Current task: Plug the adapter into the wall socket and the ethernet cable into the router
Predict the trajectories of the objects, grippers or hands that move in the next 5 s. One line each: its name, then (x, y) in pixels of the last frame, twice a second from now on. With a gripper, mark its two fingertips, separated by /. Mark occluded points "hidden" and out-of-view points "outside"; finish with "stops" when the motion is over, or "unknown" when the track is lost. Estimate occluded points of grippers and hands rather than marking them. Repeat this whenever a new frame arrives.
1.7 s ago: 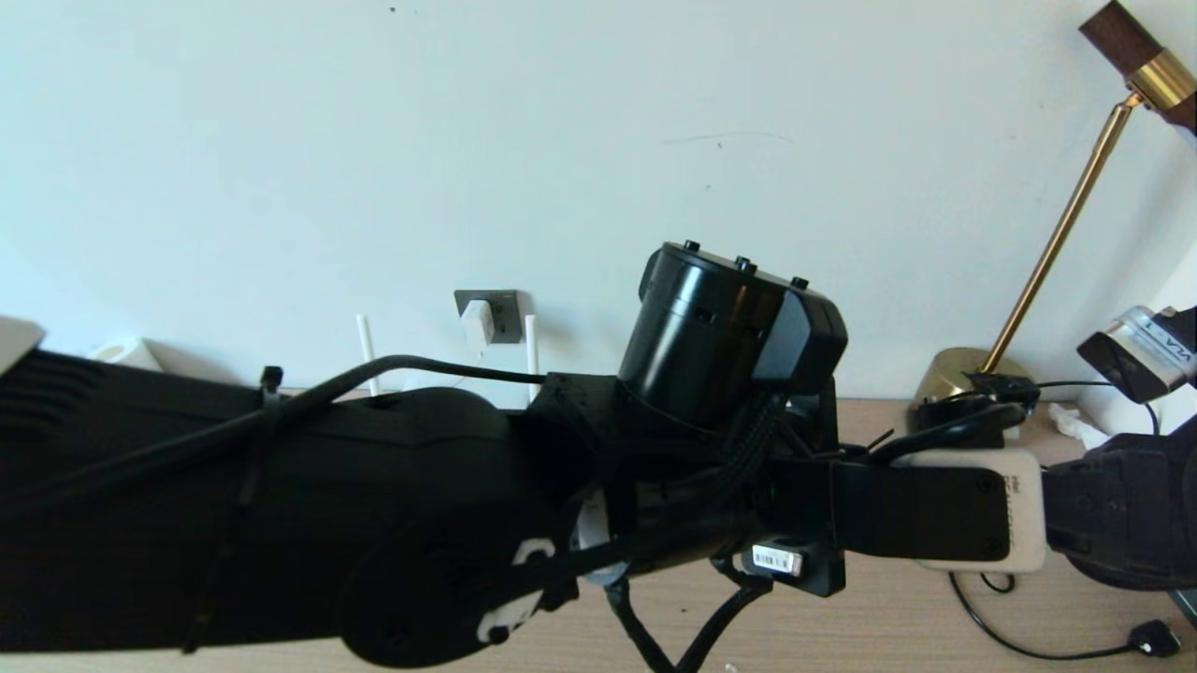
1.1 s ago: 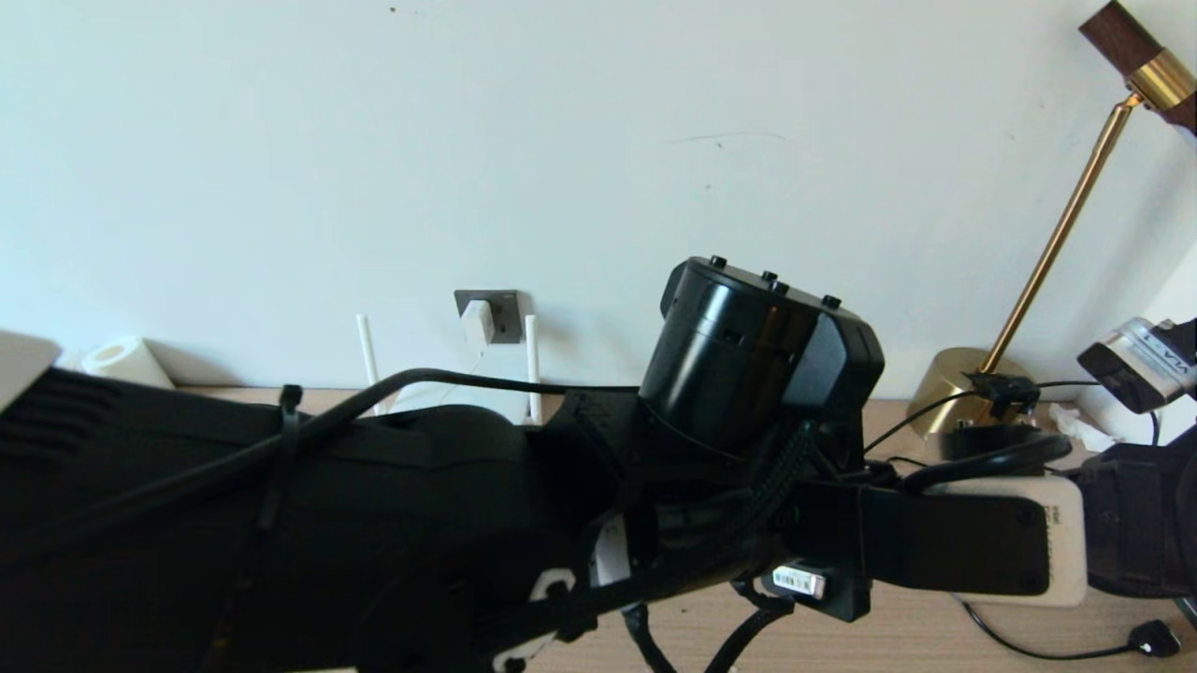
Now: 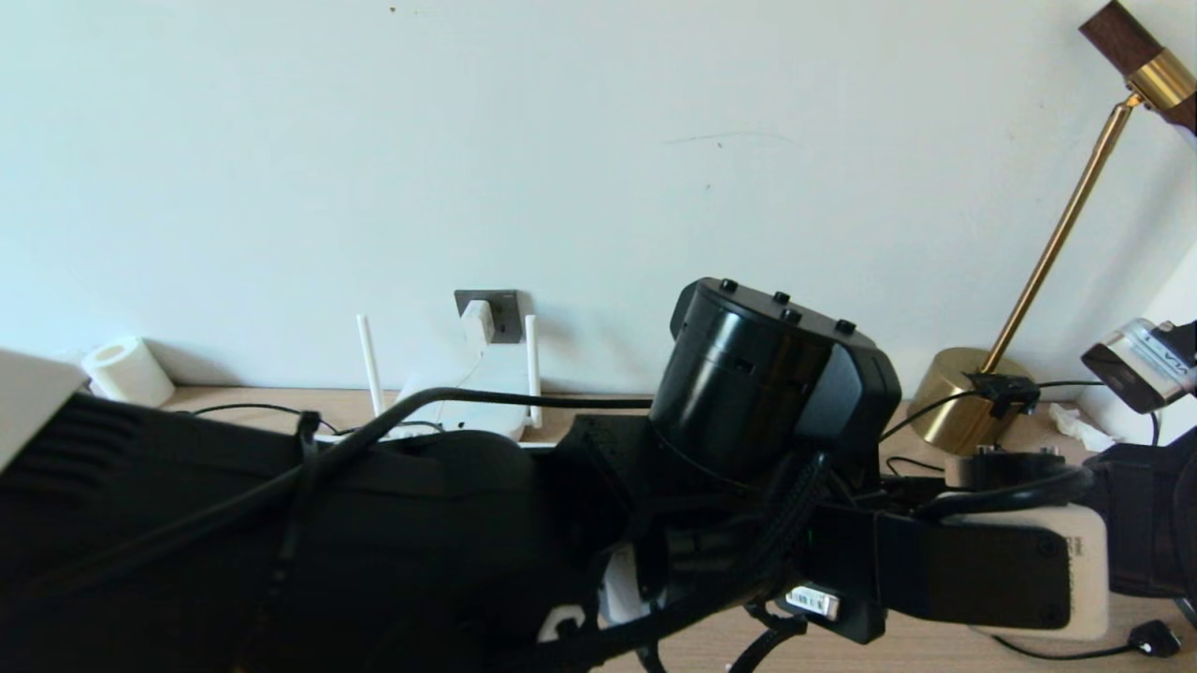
black ethernet cable: hidden hidden hidden hidden hidden (561, 467) (552, 458) (542, 449) stops
robot's left gripper: (923, 474)/(923, 480) (918, 468)/(919, 474) (919, 470)/(920, 476) (922, 456)/(925, 505) (900, 389)/(911, 506) (751, 318)/(766, 444) (759, 306)/(772, 447) (815, 302)/(827, 459) (841, 290)/(871, 445) (809, 279)/(842, 427) (799, 270)/(832, 425)
robot's right gripper: (912, 484)/(911, 486) (912, 482)/(912, 483) (914, 489)/(913, 489) (913, 500)/(913, 500) (929, 487)/(929, 491) (871, 423)/(871, 433) (817, 388)/(817, 399) (791, 384)/(791, 397) (793, 383)/(793, 395) (805, 378)/(805, 390) (808, 375)/(807, 388)

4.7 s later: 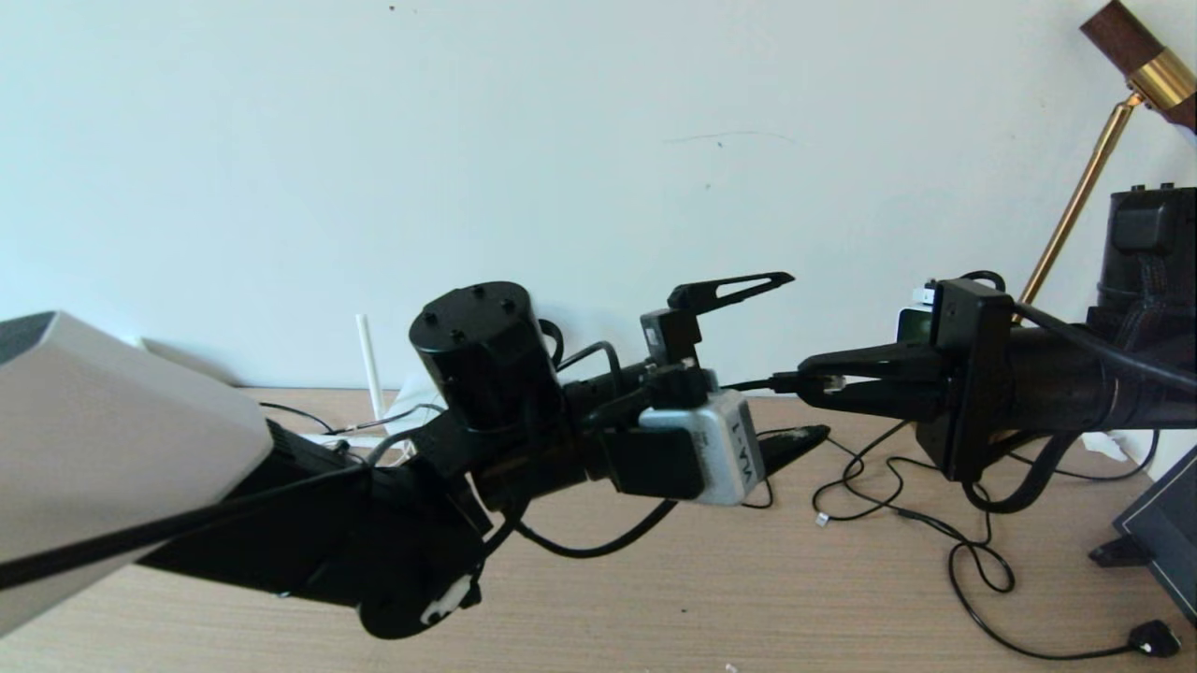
robot's left gripper: (808, 269)/(841, 421) (794, 276)/(828, 433) (783, 303)/(814, 459) (785, 306)/(815, 462) (795, 318)/(823, 462) (813, 391)/(815, 401) (814, 396)/(815, 401) (810, 356)/(822, 418) (803, 318)/(830, 440) (797, 297)/(831, 444) (798, 324)/(824, 439)

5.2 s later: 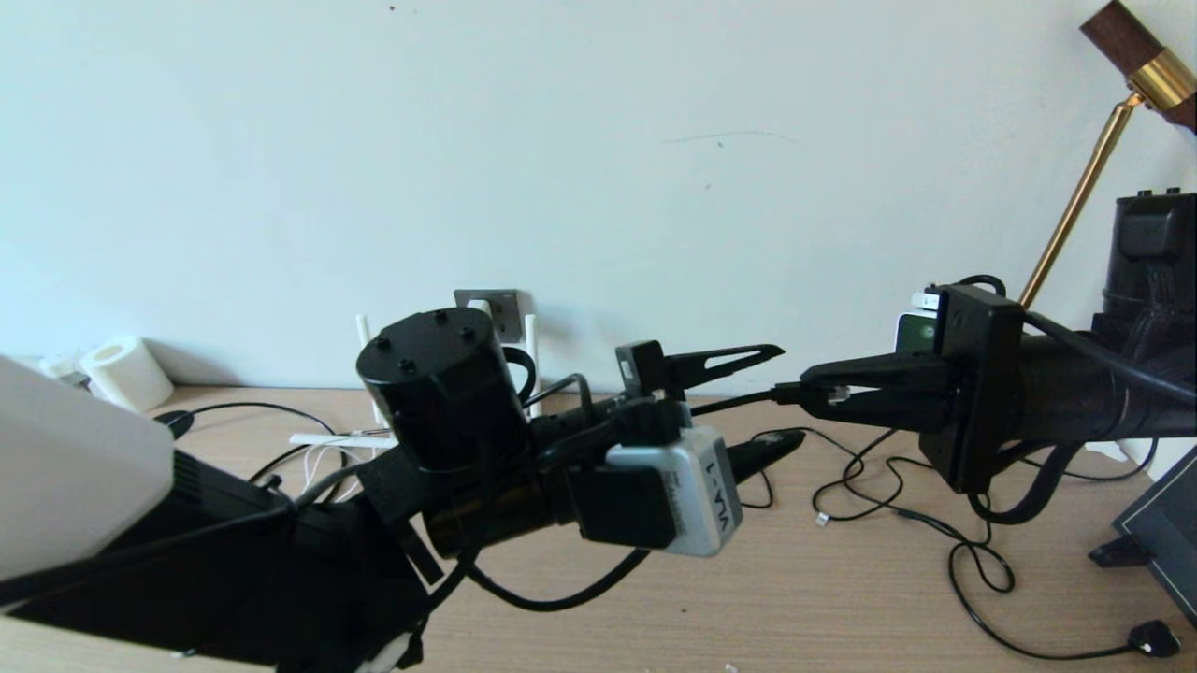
black ethernet cable: (537, 451) (537, 451) (512, 459) (450, 481) (388, 503) (342, 516) (314, 521) (305, 525) (318, 529) (327, 532) (329, 534)
robot's left gripper: (799, 347)/(818, 427) (807, 384)/(809, 392) (809, 389)/(810, 396) (742, 433)/(744, 440) (590, 450)/(595, 453) (502, 485)/(507, 485) (417, 494)/(422, 494) (420, 511)/(425, 511) (460, 491)/(465, 490) (464, 494)/(468, 493) (478, 501)/(483, 501)
robot's right gripper: (810, 386)/(809, 399) (809, 387)/(809, 400) (810, 372)/(807, 429) (847, 302)/(834, 402) (967, 418)/(1032, 433) outside outside outside stops

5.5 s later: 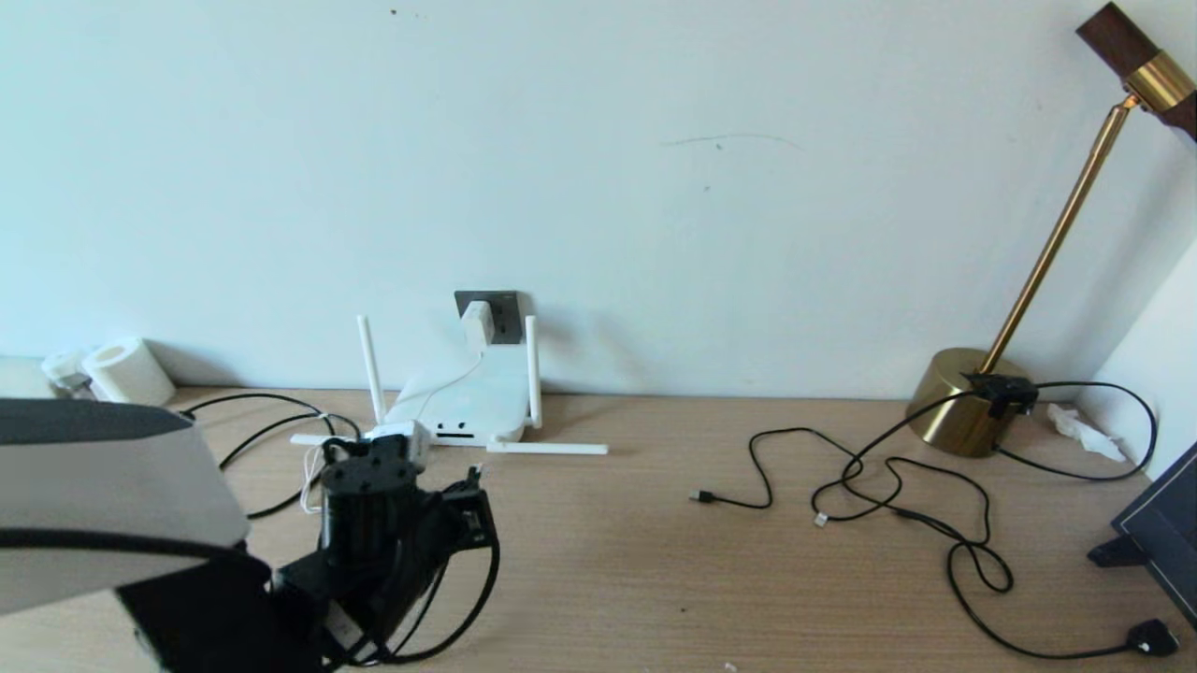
black ethernet cable: (329, 527) (327, 520) (326, 517) (326, 515) (325, 512) stops
robot's left gripper: (474, 474)/(478, 474) (458, 470)/(462, 469) (457, 468)/(461, 468) (458, 462)/(461, 462) (454, 460)/(457, 460) (452, 456)/(455, 456) (454, 453)/(458, 452) stops

